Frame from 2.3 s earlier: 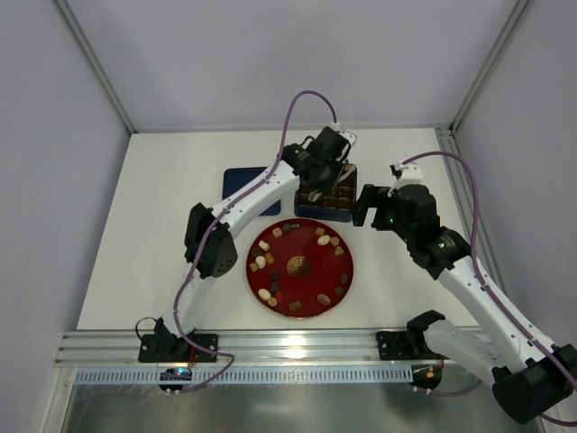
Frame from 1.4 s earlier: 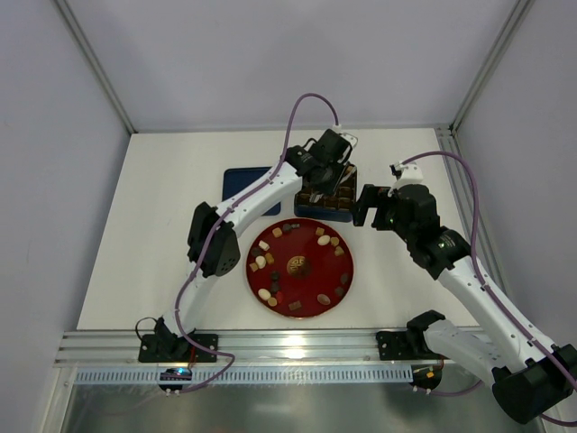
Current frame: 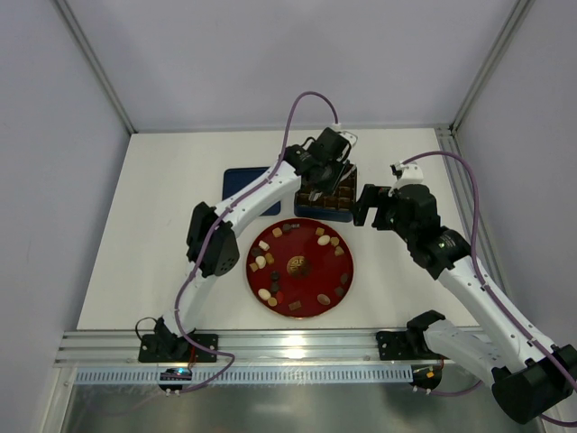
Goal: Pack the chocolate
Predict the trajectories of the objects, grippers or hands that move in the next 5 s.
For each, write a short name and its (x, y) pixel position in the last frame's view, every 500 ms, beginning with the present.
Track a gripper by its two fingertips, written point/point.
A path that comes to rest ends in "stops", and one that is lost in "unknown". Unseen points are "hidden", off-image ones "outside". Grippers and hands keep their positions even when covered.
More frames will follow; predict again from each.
metal tongs: (333, 183) (315, 199) (297, 224) (299, 238) (301, 249) (303, 248) (303, 248) (303, 248) (300, 245) (297, 242) (296, 221)
white oval chocolate: (324, 240) (324, 240) (324, 240) (324, 240) (324, 240) (325, 239) (326, 239) (327, 239) (323, 236) (319, 233) (315, 210)
robot's left gripper: (324, 185)/(333, 190) (309, 189)/(318, 193) (285, 231)/(294, 236) (283, 248)/(292, 254) (289, 251)/(298, 257) (293, 250)/(302, 256) (294, 250)/(303, 256) (296, 250)/(303, 256) (295, 248)/(302, 253) (288, 246)/(294, 251) (287, 219)/(294, 223)

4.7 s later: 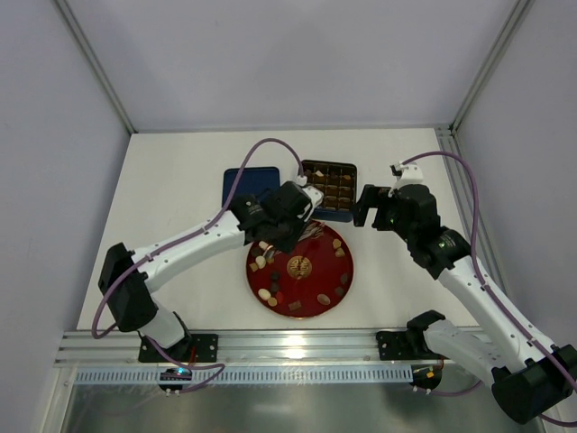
metal tongs: (296, 240) (296, 201) (297, 190) (298, 188) (298, 187) (298, 185) (296, 198) (292, 226) (299, 240) (302, 242) (303, 243)
white oval chocolate: (317, 231) (313, 189) hidden hidden hidden (307, 184) (307, 184) (307, 184) hidden hidden hidden
robot's left gripper: (286, 242)/(293, 246) (288, 202)/(295, 205) (290, 191)/(297, 194) (288, 190)/(295, 192) (287, 190)/(296, 193) (288, 185)/(298, 190) (284, 193)/(294, 197) (281, 228)/(291, 233) (287, 242)/(299, 248) (293, 243)/(304, 249) (294, 244)/(304, 250)

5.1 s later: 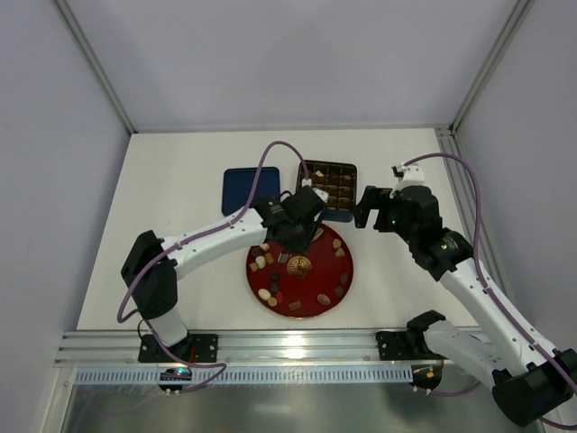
caramel square chocolate: (319, 232) (319, 232) (316, 231) (316, 231) (317, 231) (316, 231) (315, 233) (316, 238) (317, 243) (318, 248) (318, 249)

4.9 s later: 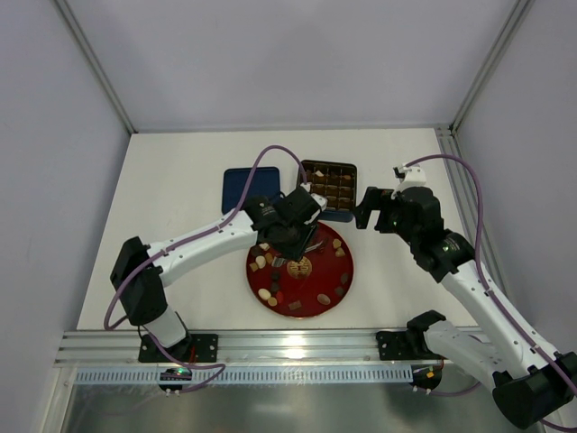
metal tongs: (299, 250) (299, 250) (299, 252) (298, 254) (297, 254) (299, 249) (302, 225) (303, 190) (306, 189) stops
caramel square chocolate: (318, 249) (318, 247) (319, 246) (318, 245) (315, 243) (317, 238) (322, 211) (322, 174) (319, 175) hidden hidden
robot's left gripper: (292, 253)/(301, 258) (291, 253)/(301, 259) (290, 254)/(300, 260) (291, 258)/(300, 263) (290, 257)/(297, 261) (292, 254)/(298, 258) (294, 236)/(301, 240) (298, 189)/(305, 191) (300, 193)/(307, 195) stops

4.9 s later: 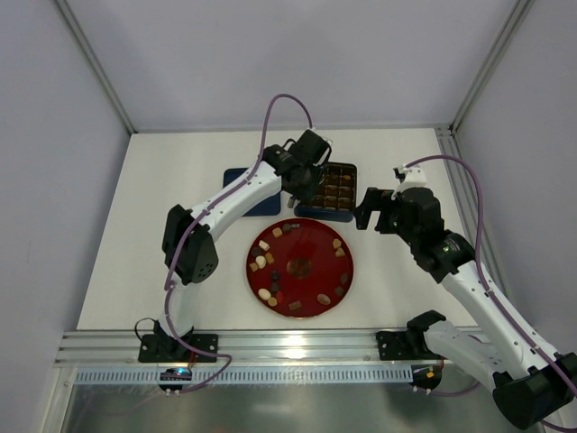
metal tongs: (307, 189) (307, 188) (237, 178) (187, 176) (184, 191) (184, 203) stops
robot's left gripper: (300, 194)/(309, 197) (300, 192)/(309, 196) (248, 172)/(258, 173) (186, 192)/(196, 189) (180, 212)/(192, 206) (177, 221)/(197, 212) (166, 219)/(193, 207) (196, 171)/(218, 164) (217, 197)/(233, 193) (226, 195)/(228, 194) (226, 193)/(226, 193)
robot's right gripper: (356, 210)/(387, 211) (356, 210)/(387, 211) (355, 210)/(386, 211) (351, 211)/(381, 210) (349, 212)/(379, 212) (349, 213)/(379, 213) (349, 214)/(378, 214) (341, 201)/(370, 202) (308, 182)/(334, 182) (279, 171)/(303, 171) (267, 178)/(290, 178)

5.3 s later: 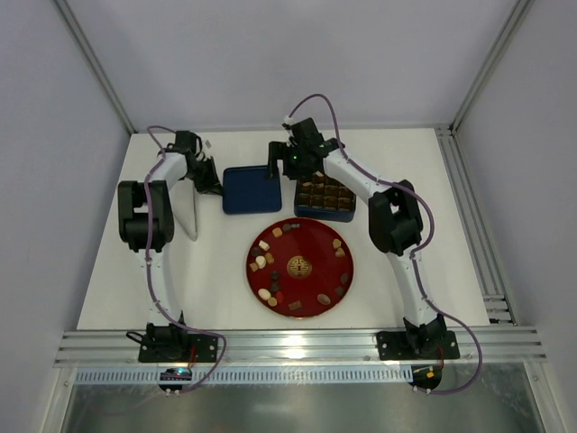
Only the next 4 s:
blue tin lid: (252, 189) (248, 190) (248, 191) (247, 187) (247, 181) (249, 178) (271, 155) (283, 150) (287, 149)
robot's left gripper: (225, 193)/(225, 193) (220, 195)/(220, 195) (220, 196)/(220, 196) (221, 196)/(221, 196) (220, 194)/(220, 194) (216, 179)/(232, 173) (239, 171)/(263, 184) (271, 171)/(292, 192) (273, 158)/(290, 173)
robot's right gripper: (266, 180)/(288, 179) (263, 186)/(285, 186) (260, 188)/(282, 190) (255, 188)/(274, 193) (254, 188)/(258, 190) (258, 185)/(259, 186) (283, 155)/(284, 157) (293, 159)/(295, 160) (297, 159)/(299, 160)

